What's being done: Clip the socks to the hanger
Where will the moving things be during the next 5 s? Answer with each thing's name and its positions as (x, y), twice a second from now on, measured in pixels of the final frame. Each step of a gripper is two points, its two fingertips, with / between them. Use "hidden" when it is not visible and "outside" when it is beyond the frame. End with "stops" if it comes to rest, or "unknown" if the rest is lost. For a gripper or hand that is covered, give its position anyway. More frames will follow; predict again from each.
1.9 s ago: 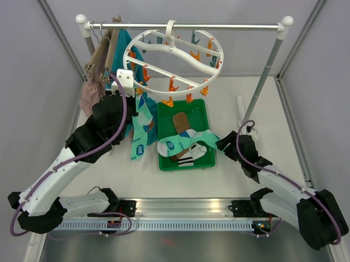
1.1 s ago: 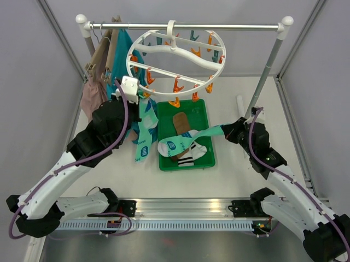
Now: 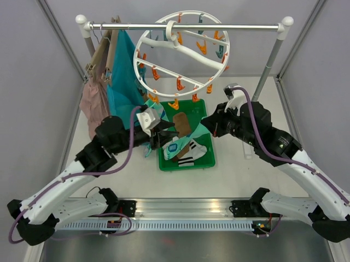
mint green patterned sock: (184, 141) (184, 142) (184, 142) (184, 143) (183, 144) (182, 141) (175, 141) (166, 141) (160, 139) stops
robot's left gripper: (175, 124)/(179, 132) (192, 126)/(195, 135) (196, 123)/(200, 133) (200, 124)/(203, 132) (202, 129)/(202, 129) (194, 129)/(194, 129) (176, 128)/(176, 128) (159, 128)/(159, 128) (153, 128)/(153, 128) stops
robot's right gripper: (202, 121)/(202, 121) (200, 124)/(200, 124) (198, 125)/(198, 125) (196, 126)/(196, 126) (195, 126)/(200, 124) (211, 116)/(221, 111) (194, 123)/(203, 114) (180, 123)/(189, 112) (172, 115)/(183, 103) (168, 109)/(180, 99) (168, 106)/(180, 96)

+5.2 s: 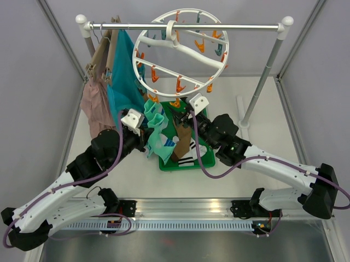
mint green patterned sock: (160, 139) (161, 139) (162, 139) (170, 137) (170, 136) (171, 136) (171, 135) stops
robot's left gripper: (153, 128)/(153, 128) (154, 129)/(154, 129) (157, 128)/(157, 128) (168, 122)/(168, 122) (168, 121)/(168, 121) (168, 120)/(168, 120) (169, 121)/(169, 121) (167, 120)/(167, 120) stops
robot's right gripper: (168, 105)/(179, 96) (168, 100)/(176, 93) stops

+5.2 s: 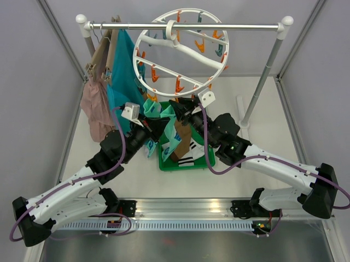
mint green patterned sock: (171, 133) (171, 133) (170, 131) (162, 130) (154, 129) (151, 129) (151, 131) (151, 132) (150, 133) stops
mint green patterned sock: (153, 127) (153, 127) (154, 128) (151, 126) (147, 124) stops
robot's left gripper: (169, 117)/(169, 117) (169, 117)/(169, 117) (169, 115)/(169, 115) (150, 100)/(150, 100) (142, 95)/(142, 95) (139, 104)/(139, 104) (142, 104)/(142, 104) (144, 105)/(144, 105) (144, 106)/(144, 106) (142, 108)/(143, 109) (140, 109)/(143, 110)
robot's right gripper: (170, 100)/(175, 97) (170, 100)/(175, 97) (166, 107)/(180, 98) (180, 110)/(195, 103) (180, 125)/(195, 119) (174, 148)/(182, 143) (170, 162)/(178, 155) (173, 156)/(176, 153) (174, 151)/(174, 151) (171, 150)/(174, 148) (171, 155)/(176, 151)

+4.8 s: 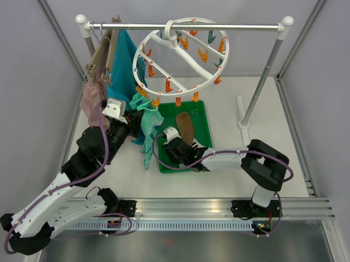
mint green patterned sock: (150, 135) (151, 135) (154, 135) (156, 135) stops
tan brown sock: (184, 135) (184, 135) (185, 136) (187, 137) (190, 138) (195, 142) (194, 139) (188, 143) (193, 143) (190, 146) (188, 145)
robot's left gripper: (141, 109)/(143, 110) (140, 110)/(143, 111) (144, 114)/(146, 116) (161, 120)/(164, 122) (180, 133)/(182, 137) (185, 132)/(188, 137) (188, 130)/(191, 134) (185, 128)/(189, 135) (186, 128)/(190, 135) (188, 130)/(188, 131) (187, 130)/(187, 130)
robot's right gripper: (170, 155)/(176, 150) (172, 154)/(174, 153) (173, 145)/(173, 145) (185, 137)/(185, 137) (196, 124)/(196, 124) (195, 124)/(195, 124) (192, 126)/(192, 126) (191, 125)/(191, 125) (188, 128)/(188, 128) (188, 130)/(188, 130) (190, 130)/(198, 126)

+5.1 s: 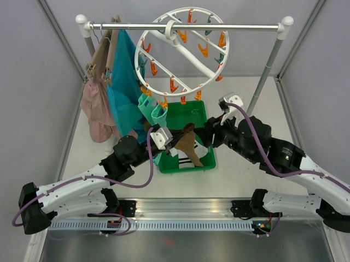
tan brown sock: (188, 145) (184, 145) (180, 145) (179, 145) (179, 145) (179, 144) (183, 141) (186, 134) (189, 132) (189, 130) (189, 129)
robot's left gripper: (187, 130)/(187, 130) (181, 129)/(181, 129) (177, 131)/(177, 131) (177, 131)/(177, 131) (178, 131)/(178, 131) (178, 130)/(178, 130) (183, 126)/(183, 126) (187, 121)/(187, 121) (189, 116)/(189, 116) (189, 114)/(189, 114) (188, 111)/(188, 111)
robot's right gripper: (195, 129)/(204, 123) (198, 123)/(210, 114) (199, 109)/(210, 99) (194, 103)/(205, 92) (191, 98)/(201, 88) (193, 93)/(198, 89) (191, 94)/(195, 91) (188, 95)/(191, 92) stops

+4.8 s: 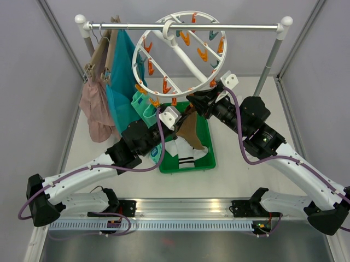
mint green patterned sock: (154, 133) (153, 133) (153, 133) (152, 130) (151, 127) (150, 124) (149, 121) (148, 113) (149, 106) stops
mint green patterned sock: (145, 120) (145, 120) (145, 120) (145, 119) (144, 118) (144, 116) (143, 115) (144, 108) (146, 102) stops
tan brown sock: (189, 129) (188, 128) (187, 128) (178, 127) (168, 127) (159, 126) (150, 126) (145, 122) (146, 120) (148, 119) (148, 116)
dark brown sock: hidden hidden hidden hidden hidden hidden (149, 79) (154, 75) (163, 72) stops
robot's left gripper: (189, 112)/(189, 112) (187, 110)/(187, 110) (188, 109)/(188, 109) (188, 109)/(188, 109) (182, 109)/(182, 109) (160, 106)/(160, 106) (145, 104)/(145, 104) (133, 100)/(133, 100) (140, 100)/(140, 100) (142, 98)/(142, 98) (144, 98)/(144, 98)
robot's right gripper: (188, 95)/(191, 92) (188, 95)/(191, 92) (188, 95)/(191, 92) (187, 96)/(193, 92) (190, 102)/(202, 94) (198, 109)/(211, 103) (196, 122)/(208, 116) (187, 140)/(198, 134) (180, 146)/(190, 141) (179, 152)/(187, 148) (182, 157)/(187, 155)

